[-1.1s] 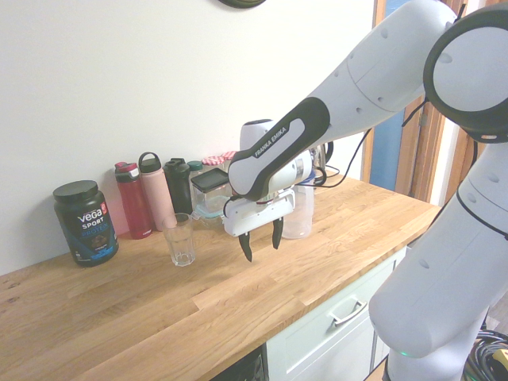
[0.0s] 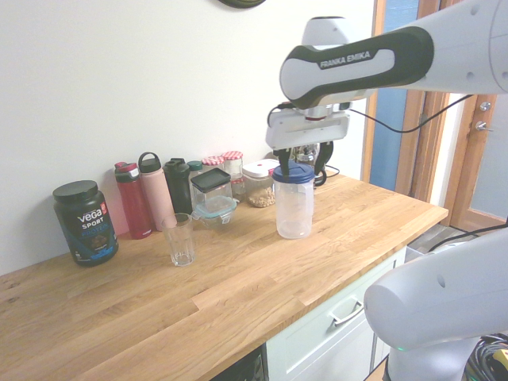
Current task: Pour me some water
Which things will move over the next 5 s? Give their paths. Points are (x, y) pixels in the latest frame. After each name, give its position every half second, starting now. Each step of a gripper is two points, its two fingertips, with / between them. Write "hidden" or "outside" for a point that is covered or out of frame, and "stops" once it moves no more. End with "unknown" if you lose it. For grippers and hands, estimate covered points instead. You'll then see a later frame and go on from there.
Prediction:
clear pitcher with blue lid: (294, 202) (294, 202) (294, 202) (294, 202) (294, 202) (293, 197) (277, 185) (246, 185) (230, 199) (233, 204) (226, 204)
robot gripper: (287, 179)/(316, 175) (292, 190)/(320, 184) (295, 198)/(320, 192) (295, 201)/(315, 195) (301, 200)/(312, 197) (302, 196)/(310, 193) (291, 181)/(298, 177) (264, 173)/(269, 170) (245, 181)/(249, 178) (241, 184)/(244, 181) (232, 185)/(235, 182)

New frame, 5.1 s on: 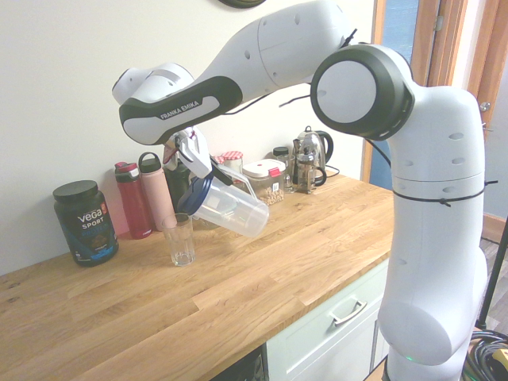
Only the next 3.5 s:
clear pitcher with blue lid: (224, 204) (220, 205) (217, 185) (244, 175) (289, 187) (301, 185) (302, 191) (302, 198)
robot gripper: (229, 186)/(233, 183) (224, 188)/(227, 185) (226, 165)/(230, 161) (260, 156)/(264, 152) (306, 175)/(311, 172) (315, 182)/(321, 178) (315, 190)/(322, 187) (314, 198)/(321, 195)

